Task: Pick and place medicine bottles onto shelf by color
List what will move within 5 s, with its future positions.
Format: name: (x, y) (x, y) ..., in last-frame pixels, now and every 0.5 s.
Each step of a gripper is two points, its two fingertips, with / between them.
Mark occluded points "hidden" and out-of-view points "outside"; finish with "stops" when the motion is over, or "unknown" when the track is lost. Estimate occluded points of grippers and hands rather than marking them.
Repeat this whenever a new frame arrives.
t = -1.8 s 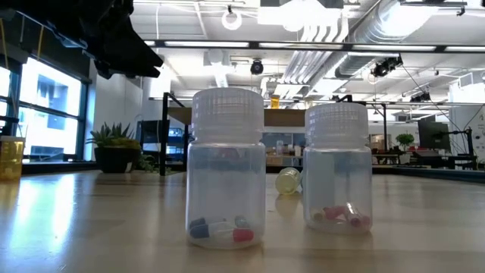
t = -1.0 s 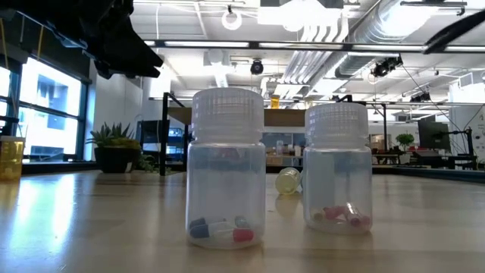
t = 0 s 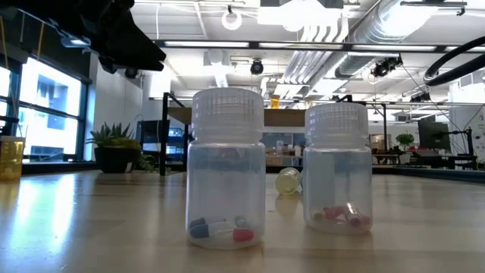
pale yellow medicine bottle: hidden hidden (445, 112) (365, 11) hidden hidden hidden hidden hidden hidden hidden
robot's left gripper: (164, 67)/(166, 58) (164, 67)/(166, 58) (171, 60)/(170, 46) (187, 21)/(181, 3) outside outside outside outside outside outside outside
robot's right gripper: outside outside (473, 138)/outside outside/(338, 3) outside outside outside outside outside outside outside

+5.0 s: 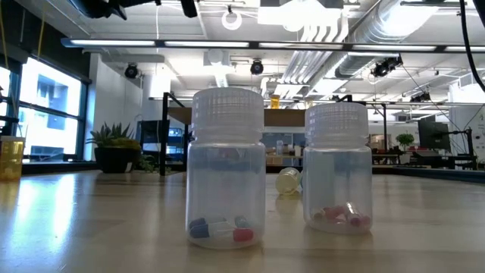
pale yellow medicine bottle: hidden hidden (235, 40) (236, 34) (237, 31) (237, 31) (251, 35) (279, 35) (293, 46) (307, 56) (310, 75)
robot's left gripper: outside (231, 27)/(232, 23) (235, 45)/(236, 41) (238, 41)/(239, 37) (238, 39)/(240, 35) (238, 39)/(240, 35) (237, 43)/(240, 34) (235, 47)/(239, 39) (234, 49)/(238, 41) stops
robot's right gripper: outside outside/(264, 7) outside/(244, 12) (238, 14)/(236, 26) (234, 18)/(233, 26) (234, 19)/(233, 25) (247, 26)/(246, 31) (276, 26)/(274, 31) (289, 35)/(288, 40) (307, 54)/(307, 58) (307, 70)/(310, 71)

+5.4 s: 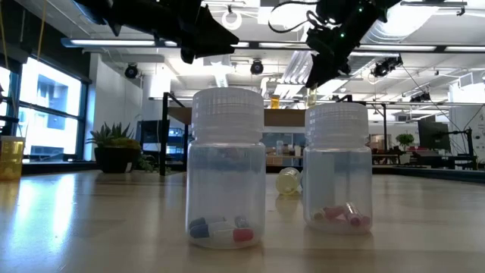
robot's left gripper: (234, 50)/(238, 43) (234, 50)/(238, 43) (234, 50)/(238, 43) (234, 50)/(238, 43) (231, 55)/(234, 48) (206, 74)/(209, 65) (161, 98)/(162, 91) (96, 116)/(96, 107) (34, 117)/(38, 106) outside outside
robot's right gripper: (307, 88)/(310, 89) (310, 96)/(314, 97) (310, 97)/(315, 99) (311, 99)/(318, 102) (313, 80)/(320, 84) (313, 58)/(318, 65) (312, 61)/(317, 67) (308, 56)/(314, 63) (308, 56)/(314, 63) (307, 55)/(313, 62) (304, 51)/(310, 59)

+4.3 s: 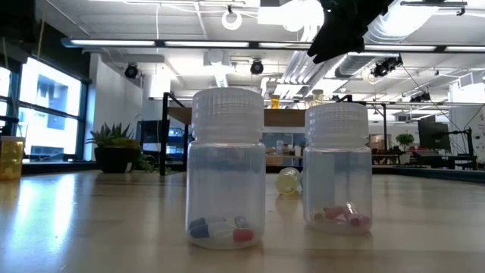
amber medicine bottle: hidden hidden hidden hidden hidden hidden (2, 121) (84, 99) (154, 82) (179, 81) (203, 79)
robot's left gripper: outside outside outside outside outside outside outside (106, 137)/(96, 133) (197, 104)/(195, 100) (235, 77)/(236, 74) (230, 91)/(232, 88)
robot's right gripper: (308, 56)/(314, 63) (306, 53)/(312, 60) (303, 50)/(309, 57) (303, 49)/(308, 57) (303, 49)/(308, 57) (303, 48)/(308, 57) (297, 38)/(301, 48) (295, 25)/(296, 38) (292, 15)/(291, 28) outside/(271, 14) (239, 33)/(240, 43)

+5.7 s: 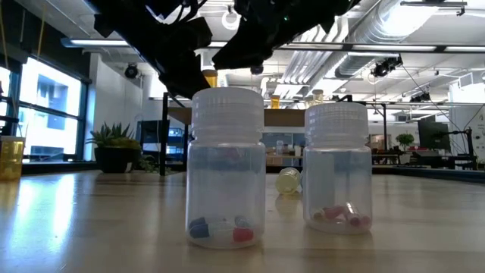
amber medicine bottle: (209, 83) (214, 80) (213, 80) (216, 83) (221, 84) (250, 56) (282, 27) (286, 56) (283, 78) (282, 87) (281, 95)
robot's left gripper: (217, 106)/(218, 105) (223, 100)/(224, 98) (222, 101)/(223, 99) (221, 101)/(223, 99) (221, 99)/(225, 95) (223, 96)/(227, 93) stops
robot's right gripper: (213, 61)/(215, 67) (210, 69)/(211, 75) (211, 71)/(211, 75) (212, 73)/(213, 77) (217, 77)/(218, 80) (247, 37)/(248, 40) outside/(283, 2) (287, 54)/(290, 56) (277, 78)/(282, 80) (274, 89)/(278, 91) (275, 92)/(279, 93)

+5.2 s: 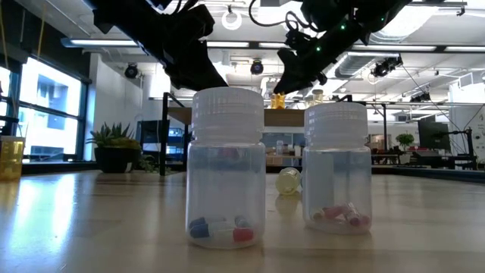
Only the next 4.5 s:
robot's left gripper: (224, 96)/(228, 91) (224, 95)/(228, 91) (224, 96)/(228, 91) (224, 96)/(228, 91) (218, 98)/(219, 92) (219, 96)/(221, 90) (214, 101)/(216, 97) (196, 120)/(197, 119) stops
robot's right gripper: (275, 92)/(280, 94) (276, 93)/(282, 95) (276, 91)/(283, 93) (279, 72)/(286, 74) (278, 53)/(282, 58) (298, 58)/(304, 69) (310, 79)/(321, 93) (305, 119)/(323, 133) (303, 153)/(324, 165) (304, 166)/(325, 176)

